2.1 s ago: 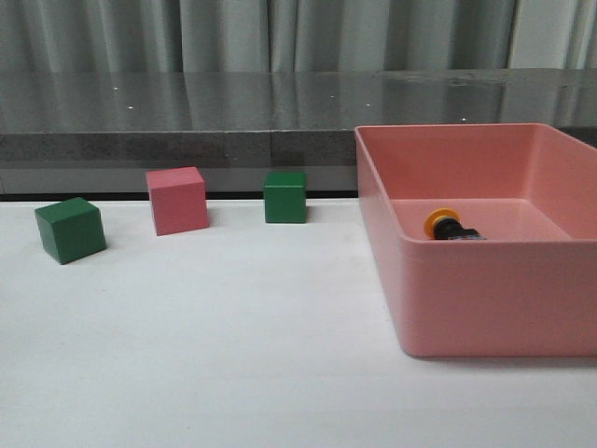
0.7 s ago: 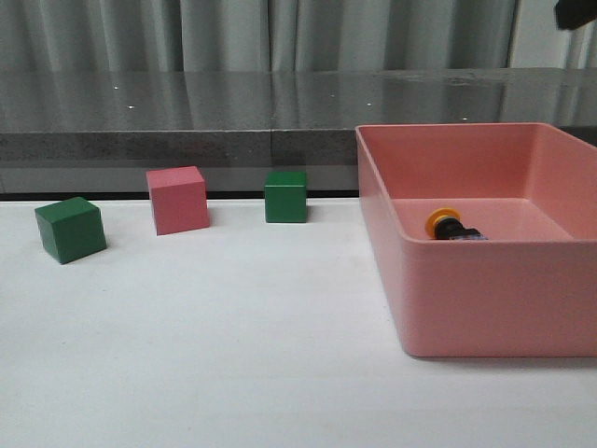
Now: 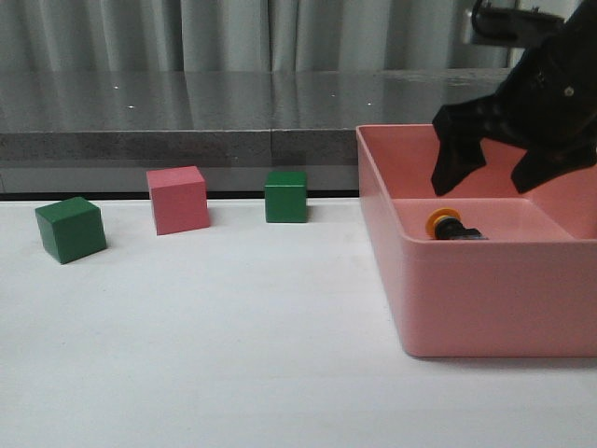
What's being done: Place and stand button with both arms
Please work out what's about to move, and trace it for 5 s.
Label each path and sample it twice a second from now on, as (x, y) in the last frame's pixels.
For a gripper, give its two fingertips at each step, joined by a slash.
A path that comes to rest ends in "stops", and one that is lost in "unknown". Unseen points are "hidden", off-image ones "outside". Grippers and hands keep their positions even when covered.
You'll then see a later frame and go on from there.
yellow-capped push button: (457, 231) (456, 216) (451, 138) (345, 164) (237, 238) (195, 271) (197, 276) stops
robot's right gripper: (455, 177)/(517, 176) (462, 240)/(499, 238) (446, 143)/(479, 143) (256, 121)/(277, 105) (205, 274)/(215, 248) (202, 277)/(216, 241) (272, 33)/(273, 33) outside outside outside outside

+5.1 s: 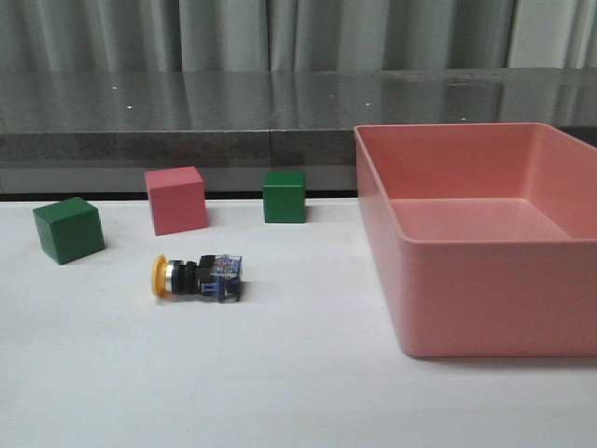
yellow-capped push button: (198, 277) (198, 277) (198, 277) (198, 277) (198, 277) (198, 277) (198, 277) (188, 246) (172, 193) (154, 156) (134, 191)
robot's left gripper: outside outside (82, 141)/(82, 141) (134, 133)/(135, 159) (166, 149)/(163, 183) (206, 222)/(207, 265) (197, 269)/(198, 317) (201, 274)/(199, 312) (198, 270)/(198, 291) (123, 138)/(115, 153) (112, 167)/(96, 187)

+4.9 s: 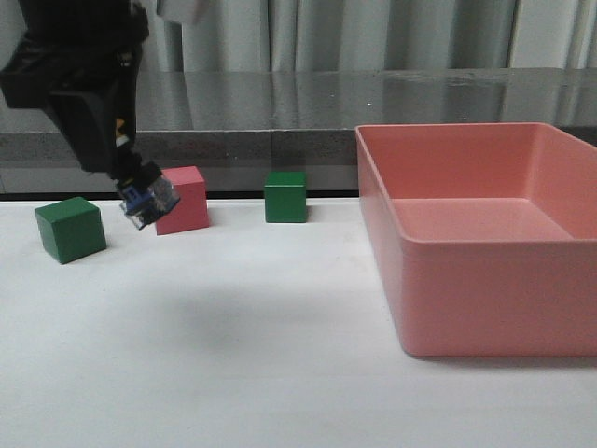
yellow-capped push button: (137, 178) (122, 246) (129, 260) (135, 267) stops
robot's left gripper: (110, 146)/(95, 166) (113, 208)/(98, 229) (123, 226)/(107, 248) (132, 222)/(104, 262) (69, 131)/(50, 166) outside outside outside outside outside outside

